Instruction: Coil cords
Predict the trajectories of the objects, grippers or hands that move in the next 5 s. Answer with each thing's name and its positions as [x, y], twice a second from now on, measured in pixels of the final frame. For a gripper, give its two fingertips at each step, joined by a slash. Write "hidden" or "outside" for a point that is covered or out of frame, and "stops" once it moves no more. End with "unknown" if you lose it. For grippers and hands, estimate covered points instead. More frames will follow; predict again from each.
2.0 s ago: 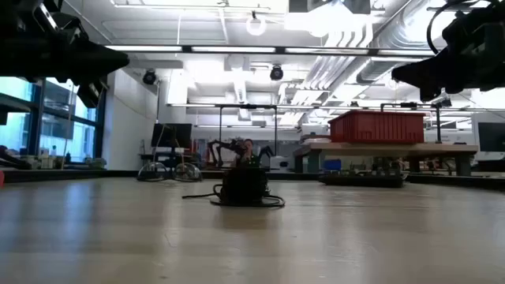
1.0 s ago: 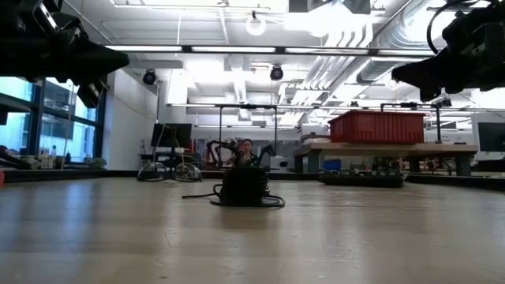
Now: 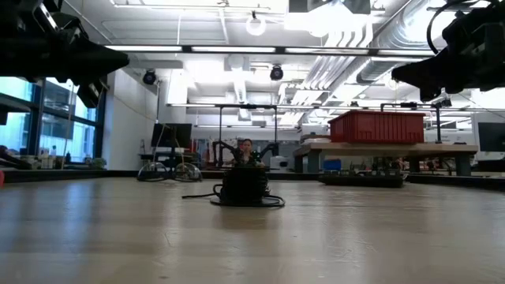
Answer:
black cord spool: [245, 187] [245, 187] [245, 187] [245, 187] [245, 187] [245, 187] [245, 187] [245, 187] [245, 187] [247, 186] [262, 152]
thin black cord: [243, 189] [243, 189] [243, 189] [243, 189] [243, 189] [243, 189] [243, 189] [243, 189] [243, 189] [245, 189] [263, 157]
left gripper: [129, 58]/[129, 62] [129, 58]/[129, 62] [129, 58]/[129, 62] [129, 58]/[129, 62] [132, 45]/[132, 50] [142, 60]/[139, 78] [164, 94]/[154, 125] [193, 129]/[172, 163] [233, 133]/[211, 170] [239, 133]/[216, 170] [241, 102]/[227, 134]
right gripper: [392, 72]/[392, 77] [392, 65]/[393, 69] outside outside outside [308, 71]/[317, 99] [289, 102]/[304, 128] [259, 153]/[283, 174] [259, 153]/[285, 174] [255, 154]/[276, 176] [270, 123]/[284, 139]

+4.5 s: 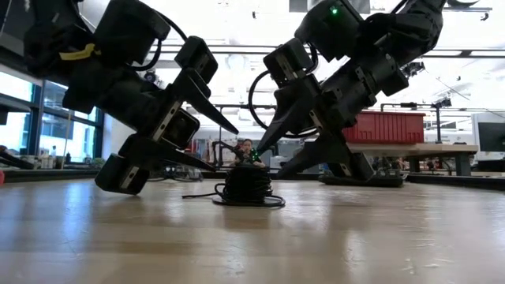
black cord spool: [247, 186] [262, 152] [278, 117] [279, 87] [259, 64] [245, 24] hidden hidden hidden hidden hidden
thin black cord: [245, 189] [263, 157] [280, 125] [282, 95] [261, 68] [245, 29] hidden hidden hidden hidden hidden
left gripper: [239, 133]/[216, 170] [241, 102]/[227, 134] [243, 71]/[237, 99] [231, 40]/[231, 66] [198, 11]/[198, 35] outside outside outside outside outside outside
right gripper: [255, 154]/[276, 176] [270, 123]/[284, 139] [285, 93]/[292, 102] [286, 67]/[289, 72] [266, 47]/[268, 51] [252, 11]/[253, 16] outside outside outside outside outside

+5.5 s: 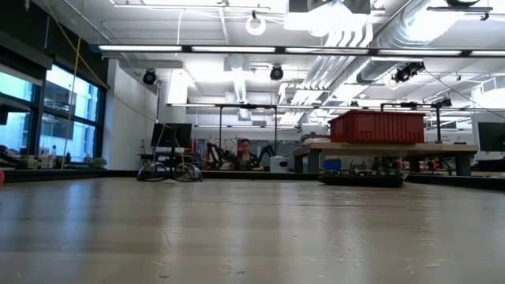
thin black cord: hidden hidden hidden hidden hidden hidden hidden hidden [245, 28] hidden [166, 62]
left gripper: outside outside outside outside outside outside outside [248, 4]/[247, 23] [192, 3]/[191, 23] outside outside

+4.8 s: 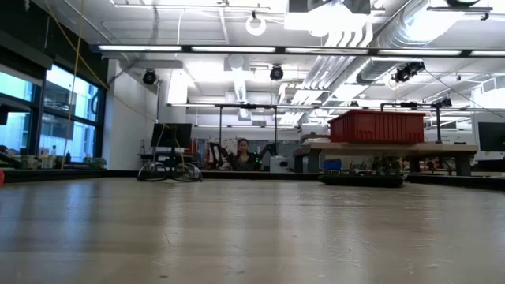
thin black cord: [118, 63] [237, 62] [163, 79] [226, 80] [235, 75] [231, 68] [228, 59] [226, 50] [213, 51] [210, 66] [222, 78]

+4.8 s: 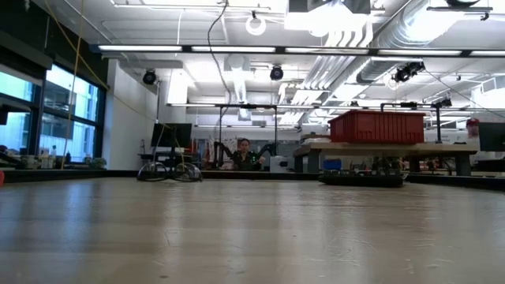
thin black cord: [222, 77] [221, 78] [221, 80] [224, 79] [235, 71] [226, 71] [233, 72] [226, 69] [191, 69] [155, 68] [128, 69]

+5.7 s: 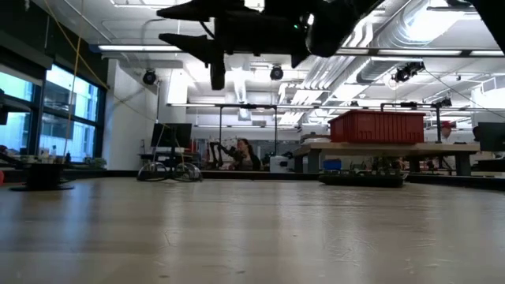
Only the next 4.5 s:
black cord spool: [43, 177] [49, 177] [55, 177] [60, 177] [61, 177] [61, 177] [62, 177] [62, 177] [110, 172] [172, 167]
thin black cord: [144, 79] [138, 87] [132, 95] [128, 107] [129, 139] [130, 170] [130, 177] [130, 177] [155, 163] [187, 145]
right gripper: [156, 13]/[159, 36] [160, 13]/[162, 30] [163, 14]/[165, 23] [164, 21]/[167, 26] [153, 58]/[160, 67] [143, 94]/[154, 109] [130, 165]/[144, 174] [131, 186]/[137, 190] outside outside

